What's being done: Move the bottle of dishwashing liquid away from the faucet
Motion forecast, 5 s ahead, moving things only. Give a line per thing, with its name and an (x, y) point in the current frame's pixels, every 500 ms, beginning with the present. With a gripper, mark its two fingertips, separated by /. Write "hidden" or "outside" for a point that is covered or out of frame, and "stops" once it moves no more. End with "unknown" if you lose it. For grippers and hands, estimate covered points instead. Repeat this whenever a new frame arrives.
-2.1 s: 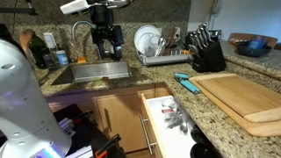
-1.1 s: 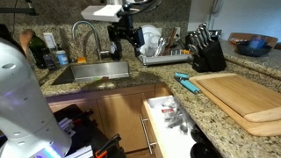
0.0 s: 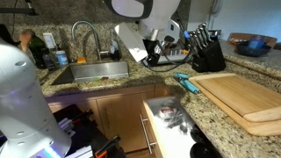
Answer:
gripper: (148, 66)/(137, 52) (147, 66)/(138, 51) (144, 46)/(141, 29) (133, 53)/(134, 38) (144, 52)/(149, 38) (146, 51)/(153, 39) (145, 55)/(155, 46) (144, 54)/(156, 47) (118, 65)/(128, 59) (118, 64)/(128, 59) (106, 60)/(116, 55)

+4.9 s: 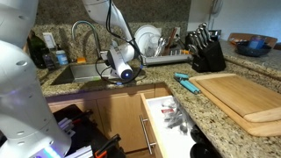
gripper: (107, 60)/(117, 55) (105, 59)/(115, 54) (104, 48)/(115, 45) (109, 50)/(119, 47) (114, 45)/(123, 40) (113, 47)/(122, 43) (110, 51)/(119, 47) (110, 49)/(118, 45) (109, 49)/(117, 45) (111, 45)/(117, 43) (115, 44)/(119, 42)

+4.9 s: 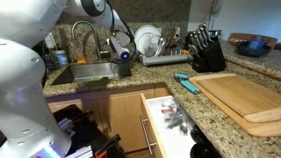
clear dish soap bottle with dark liquid: hidden hidden hidden (120, 53) (122, 54) hidden hidden hidden hidden (144, 59) (143, 60)
gripper: (115, 44)/(119, 42) (118, 44)/(121, 42) (110, 46)/(114, 44) (111, 51)/(115, 49) (112, 53)/(115, 51) (108, 45)/(112, 42) (104, 33)/(108, 30) (104, 30)/(108, 27) (133, 40)/(137, 39) (137, 44)/(141, 44) (135, 46)/(140, 46)

